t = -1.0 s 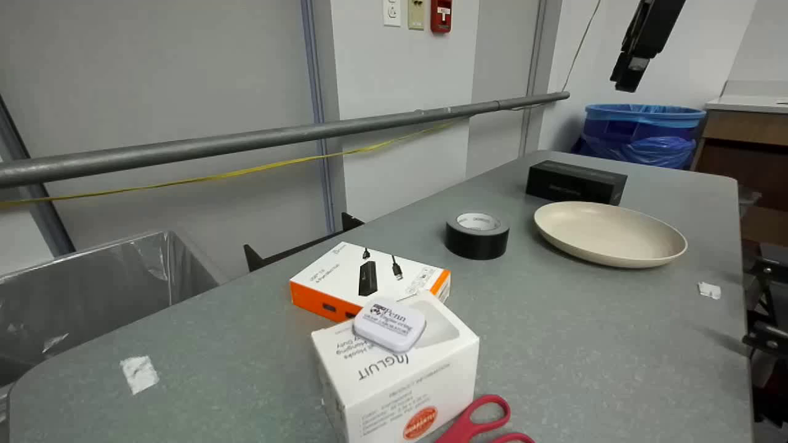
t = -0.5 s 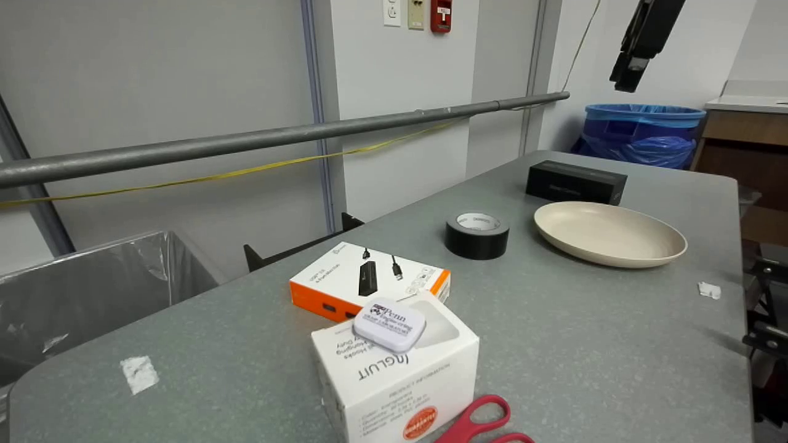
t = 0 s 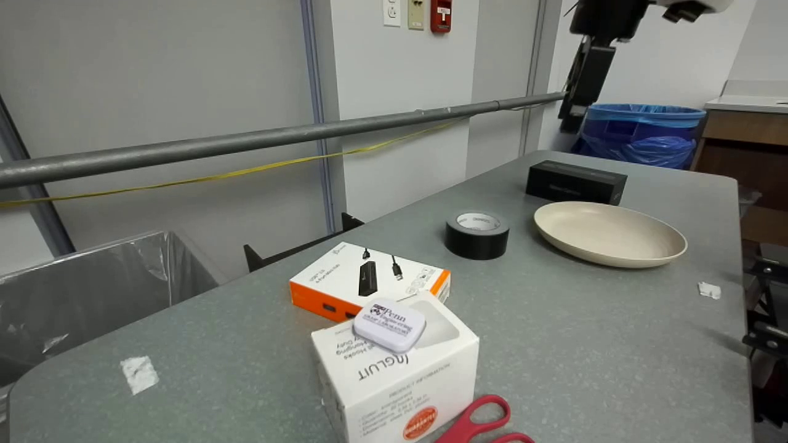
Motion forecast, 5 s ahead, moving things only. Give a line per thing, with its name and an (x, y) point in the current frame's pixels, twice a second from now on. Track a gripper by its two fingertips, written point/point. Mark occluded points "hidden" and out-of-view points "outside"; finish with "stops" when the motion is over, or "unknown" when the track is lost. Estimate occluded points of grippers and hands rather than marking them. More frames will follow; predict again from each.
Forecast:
black tape roll: (477, 235) (477, 235) (477, 235) (477, 235) (476, 236) (468, 233) (491, 207) (561, 200) (598, 217) (589, 228) (588, 228)
gripper: (565, 118)/(568, 132) (521, 163)/(520, 181) (517, 168)/(513, 186) (483, 204)/(469, 223) (468, 236)/(451, 254) (457, 244)/(451, 250) (475, 219)/(470, 224) (558, 210)/(556, 214) (593, 232)/(591, 237) (577, 242)/(573, 246) (584, 236)/(573, 249)

